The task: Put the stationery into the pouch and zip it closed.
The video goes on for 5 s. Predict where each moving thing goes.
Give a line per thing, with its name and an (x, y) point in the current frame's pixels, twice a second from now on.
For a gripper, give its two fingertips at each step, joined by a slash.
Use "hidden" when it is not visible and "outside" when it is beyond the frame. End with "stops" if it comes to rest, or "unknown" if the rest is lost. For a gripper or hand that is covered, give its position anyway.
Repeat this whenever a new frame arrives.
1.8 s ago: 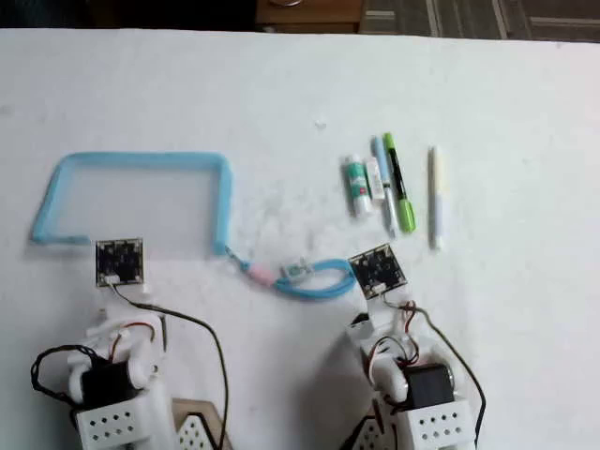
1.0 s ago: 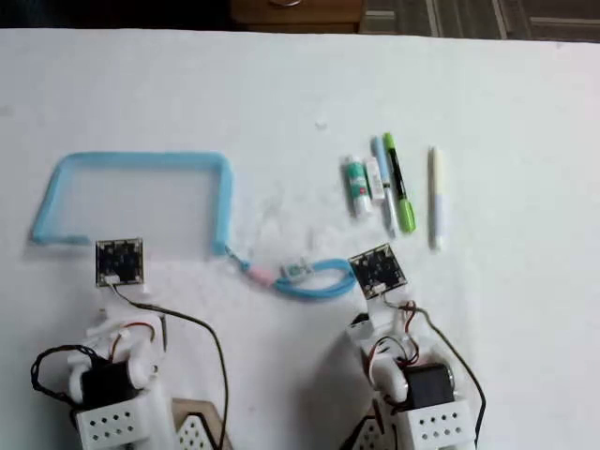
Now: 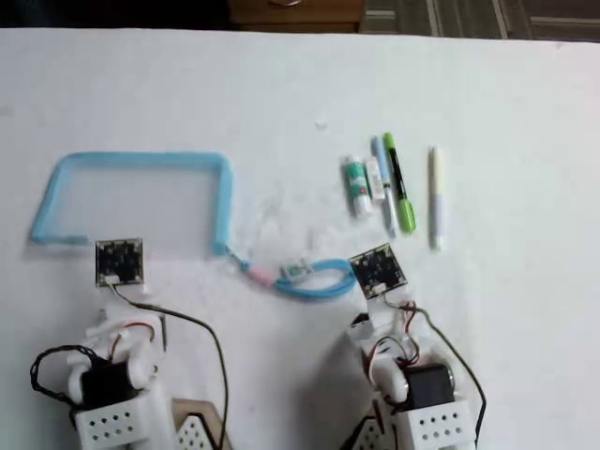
left gripper: (142, 307)/(132, 307) (142, 307)/(132, 307) (142, 307)/(132, 307) (142, 307)/(132, 307) (142, 307)/(132, 307) (142, 307)/(132, 307) (142, 307)/(132, 307) (118, 284)/(108, 285) (102, 265)/(93, 267) (120, 277)/(110, 278) (120, 277)/(110, 278)
right gripper: (361, 314)/(370, 310) (361, 314)/(370, 310) (361, 314)/(370, 310) (361, 314)/(370, 310) (361, 314)/(370, 310) (361, 314)/(370, 310) (360, 314)/(370, 310) (339, 302)/(349, 296) (293, 286)/(307, 273) (241, 276)/(262, 254) (242, 264)/(252, 252)

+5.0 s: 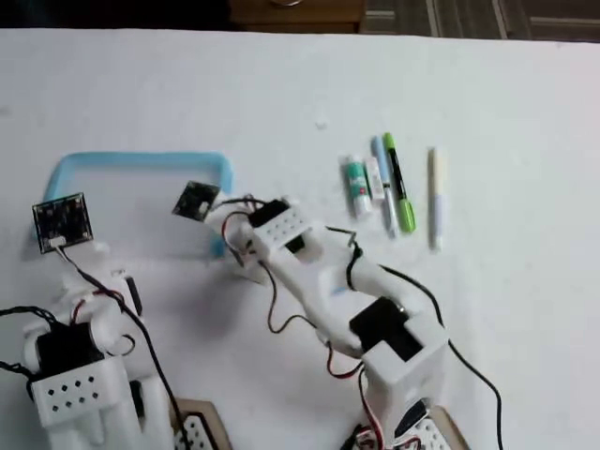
blue-trimmed mesh pouch: (134, 206) (142, 198) (152, 201) (157, 202) (156, 200) (157, 200) (154, 196) (143, 180) (158, 194) (151, 200) (152, 234)
left gripper: (120, 277)/(110, 278) (162, 248)/(106, 261) (184, 237)/(111, 256) (193, 225)/(114, 249) (188, 213)/(113, 241) (184, 201)/(110, 233) (200, 181)/(190, 178) (200, 202)/(191, 199) (147, 225)/(140, 220) (101, 230)/(93, 224) (71, 229)/(61, 226)
right gripper: (242, 264)/(252, 252) (239, 226)/(246, 219) (218, 210)/(225, 202) (201, 199)/(208, 191) (195, 193)/(203, 185) (193, 189)/(201, 182) (201, 182)/(208, 174) (199, 184)/(206, 176) (202, 177)/(210, 170) (241, 151)/(250, 145) (252, 163)/(261, 157)

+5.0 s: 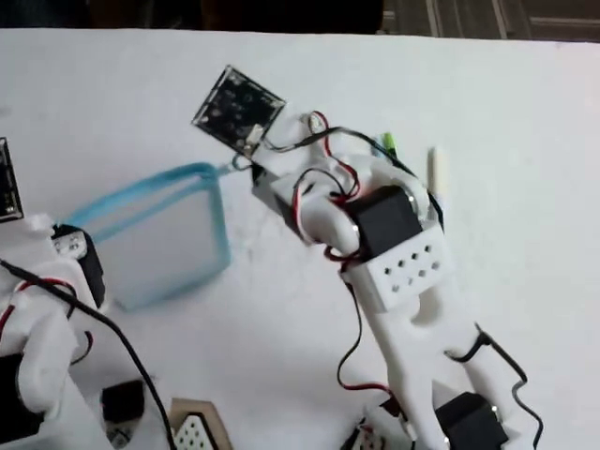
green and white glue stick: hidden hidden hidden hidden hidden hidden hidden (352, 187) (353, 191) (346, 190) (332, 184)
right gripper: (252, 163)/(261, 157) (278, 195)/(299, 177) (314, 191)/(345, 171) (333, 182)/(371, 167) (339, 184)/(377, 172) (335, 186)/(371, 175) (318, 194)/(356, 181) (326, 177)/(367, 167) (341, 176)/(378, 168) (335, 184)/(367, 174) (321, 180)/(352, 169)

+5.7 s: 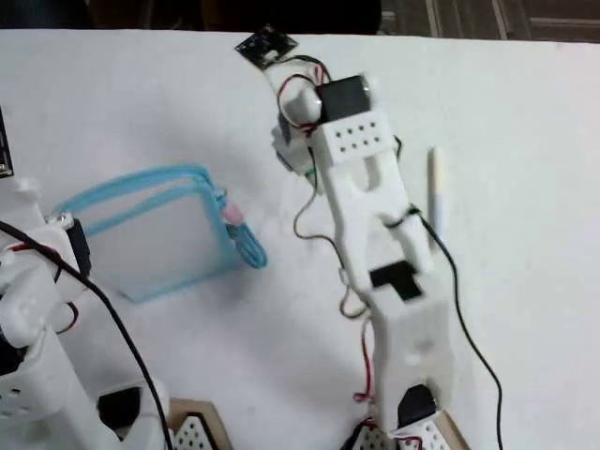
blue-trimmed mesh pouch: (152, 233) (152, 233) (152, 233) (152, 233) (152, 232) (153, 231) (157, 226) (157, 222) (152, 228) (150, 231) (155, 225)
green and white glue stick: (313, 176) (282, 181) (214, 178) (153, 130) (154, 143) (166, 152) (185, 158) (209, 170) hidden hidden hidden
pale pink eraser: hidden hidden (239, 167) (181, 116) (180, 129) (191, 138) (196, 141) (195, 148) hidden hidden (142, 276)
left gripper: (70, 222)/(61, 219) (70, 222)/(61, 219) (70, 222)/(61, 219) (70, 221)/(61, 218) (72, 216)/(62, 213) (75, 210)/(66, 207) (80, 201)/(70, 198) (81, 199)/(70, 195) (77, 201)/(66, 197) stops
right gripper: (301, 175)/(330, 161) (265, 187)/(305, 170) (192, 178)/(249, 167) (132, 115)/(190, 113) (135, 128)/(189, 126) (147, 135)/(199, 133) (161, 135)/(210, 135) (170, 142)/(214, 142) (147, 173)/(198, 155) (141, 185)/(197, 159) (327, 129)/(377, 121)

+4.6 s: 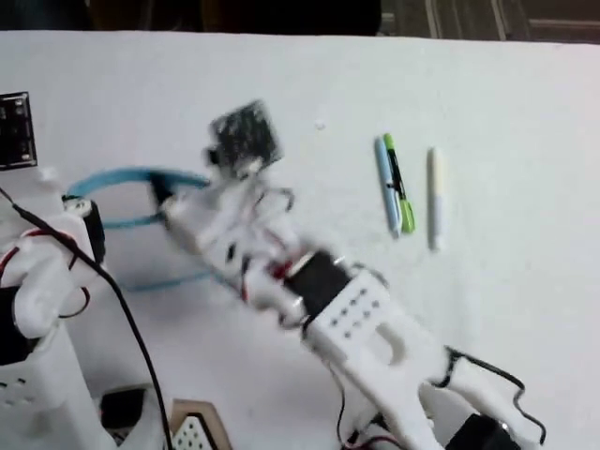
light blue pen: (388, 187) hidden (383, 189) (369, 195) (356, 200) (353, 202) (353, 202) hidden hidden (358, 205) (355, 207)
green and black pen: (399, 183) hidden hidden hidden (394, 195) hidden (388, 200) (388, 200) (389, 199) (390, 199) hidden
right gripper: (153, 173)/(209, 152) (339, 139)/(388, 132) (375, 167)/(419, 163) (369, 156)/(412, 153) (363, 145)/(405, 142) (342, 146)/(384, 140) (328, 178)/(369, 175) (331, 167)/(370, 168) (341, 168)/(380, 168) (351, 170)/(386, 170) (347, 175)/(368, 173)

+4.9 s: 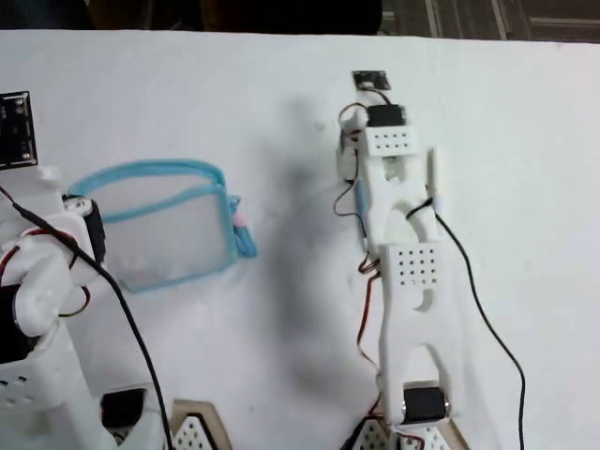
light blue pen: (363, 205) (325, 214) (327, 216) (327, 216) (322, 217) (298, 175) (320, 262) (268, 200) (232, 178) (196, 156) (168, 139)
green and black pen: hidden (336, 203) (355, 207) (354, 207) (354, 207) (354, 207) hidden (354, 207) stops
right gripper: (354, 176)/(375, 174) (320, 169)/(340, 167) (301, 158)/(333, 155) (311, 179)/(333, 176) (310, 178)/(322, 176) (289, 130)/(301, 128) (292, 195)/(306, 191) (269, 150)/(288, 147) (227, 131)/(246, 126) (185, 113)/(203, 106) (151, 98)/(170, 89)

